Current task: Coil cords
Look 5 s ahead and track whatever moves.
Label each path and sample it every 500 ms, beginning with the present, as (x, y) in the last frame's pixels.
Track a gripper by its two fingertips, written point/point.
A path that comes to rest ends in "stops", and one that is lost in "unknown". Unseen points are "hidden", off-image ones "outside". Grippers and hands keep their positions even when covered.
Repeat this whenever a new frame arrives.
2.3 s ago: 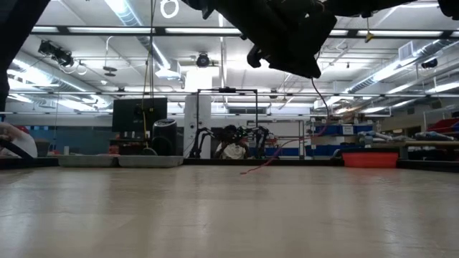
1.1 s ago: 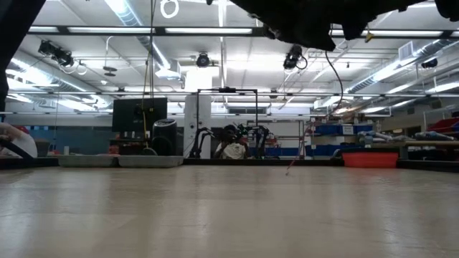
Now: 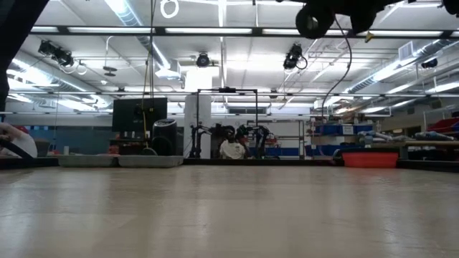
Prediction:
red cord: (331, 92) (340, 98) (333, 96) (327, 94) (318, 92) (305, 90) (315, 88) (315, 89) (300, 95) (295, 87) (278, 75)
black cord spool: (314, 20) (312, 7) hidden hidden hidden hidden hidden hidden (323, 20) (327, 36) (330, 30)
robot's left gripper: (341, 1)/(341, 1) (356, 8)/(356, 8) (333, 43)/(333, 43) (323, 47)/(323, 47) (331, 35)/(331, 35) (317, 39)/(317, 39) (324, 26)/(324, 26) (326, 21)/(326, 22) (318, 37)/(318, 37) (306, 30)/(306, 30) (288, 21)/(288, 21)
robot's right gripper: (322, 6)/(322, 6) outside outside outside outside outside outside outside outside (332, 27)/(332, 27) (334, 16)/(334, 16)

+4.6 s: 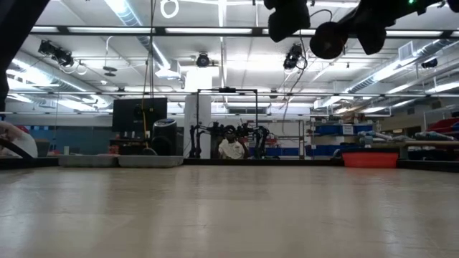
red cord: (295, 85) (273, 73) (271, 72) (270, 73) (300, 37) (325, 43) (333, 92) (330, 106) (318, 114) (309, 117) (298, 117)
black cord spool: (328, 40) (331, 28) (334, 25) (337, 26) (337, 31) hidden hidden hidden hidden (326, 7) (330, 3)
robot's left gripper: (307, 25)/(307, 25) (285, 24)/(285, 24) (278, 29)/(278, 29) (271, 39)/(271, 39) (282, 18)/(282, 18) outside outside (336, 36)/(336, 36) (338, 42)/(349, 41) (321, 54)/(332, 53) (292, 81)/(304, 81)
robot's right gripper: (332, 27)/(332, 27) (336, 14)/(336, 14) (341, 9)/(341, 9) (343, 10)/(343, 10) (343, 15)/(343, 15) (334, 23)/(334, 23) (324, 3)/(324, 3) outside outside outside outside

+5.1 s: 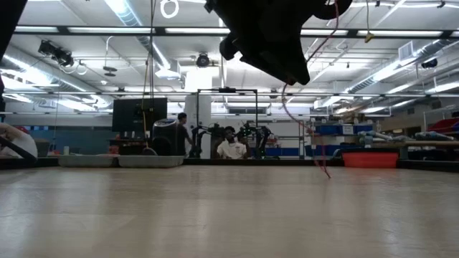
red cord: (296, 117) (290, 108) (303, 108) (316, 107) (321, 106) (306, 108) (294, 108) (292, 101) (295, 98) (305, 94) (337, 89)
black cord spool: (331, 1) (332, 6) (333, 4) (334, 2) (335, 0) (327, 5) (315, 7) (311, 0) hidden hidden hidden
robot's left gripper: (294, 80)/(306, 79) (275, 74)/(285, 74) (305, 2)/outside (303, 0)/(312, 1) outside outside (305, 7)/(305, 7) outside outside outside outside

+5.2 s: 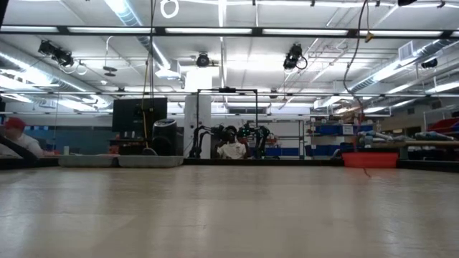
red cord: (349, 87) (331, 97) (328, 92) (329, 88) (330, 83) (323, 78) (293, 78) (285, 66) (298, 54) (309, 42) hidden

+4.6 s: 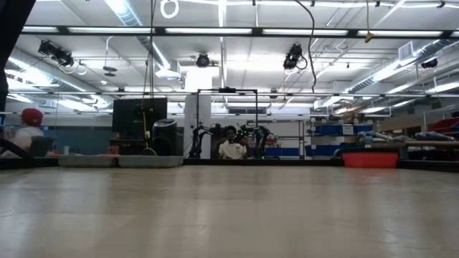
red cord: (311, 39) hidden (308, 169) (330, 147) (337, 120) (361, 113) (400, 125) (424, 131) (426, 126) (433, 119) (410, 115)
black cord spool: hidden (328, 0) (307, 17) (318, 8) hidden hidden hidden hidden hidden hidden hidden
robot's left gripper: outside outside outside (291, 10)/(291, 10) outside outside outside outside outside outside outside
robot's right gripper: outside outside outside outside (423, 28)/(401, 36) (407, 72)/(390, 81) (390, 65)/(376, 70) (385, 38)/(372, 47) (442, 39)/(418, 51) (429, 54)/(406, 63) (432, 56)/(431, 56)

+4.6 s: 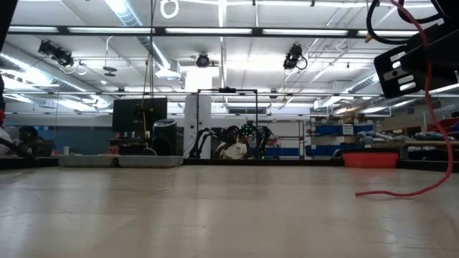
red cord: (433, 118) (404, 114) (376, 110) (361, 107) (366, 106) (371, 105) (388, 107) (409, 120) (427, 134) (434, 137) (435, 136)
robot's right gripper: (428, 57)/(407, 64) (436, 55)/(435, 55) (349, 68)/(349, 68) (320, 62)/(320, 62) (333, 41)/(333, 41) (345, 76)/(345, 76) (365, 108)/(358, 109) outside/(443, 100) outside outside outside

